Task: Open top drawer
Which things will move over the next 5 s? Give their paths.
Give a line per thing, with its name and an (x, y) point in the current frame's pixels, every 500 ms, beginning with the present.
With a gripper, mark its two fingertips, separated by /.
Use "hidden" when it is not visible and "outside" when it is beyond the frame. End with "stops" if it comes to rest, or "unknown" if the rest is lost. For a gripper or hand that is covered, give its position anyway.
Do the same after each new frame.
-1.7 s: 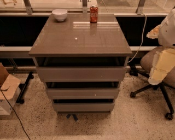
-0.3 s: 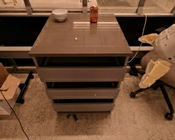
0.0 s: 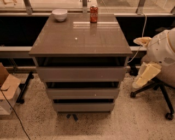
white gripper with yellow fingers: (134, 41)/(135, 86) (128, 44)/(128, 84) (125, 46)/(124, 83) (123, 47)/(121, 84) (121, 49)/(118, 84) (120, 54)/(115, 87) (118, 58)/(112, 88) (115, 60)/(110, 88) (112, 62)/(108, 88) (108, 61)/(105, 86) (104, 63)/(102, 84)

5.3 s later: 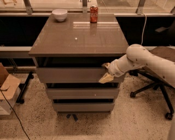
gray top drawer: (81, 71) (81, 73) (81, 74) (81, 74) (81, 74) (81, 74) (81, 75) (81, 77) (81, 80) stops
white gripper with yellow fingers: (102, 65)/(100, 81) (102, 69)/(101, 77) (101, 74)/(101, 78) (101, 70)/(102, 86) (102, 68)/(104, 92) (103, 71)/(104, 94) (103, 74)/(103, 88) (103, 78)/(104, 90) (103, 80)/(106, 97) (104, 74)/(107, 99) (105, 75)/(108, 101)

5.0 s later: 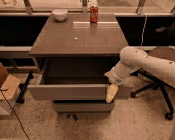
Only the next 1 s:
white gripper with yellow fingers: (105, 75)/(108, 101) (107, 81)/(110, 106) (109, 87)/(110, 105)

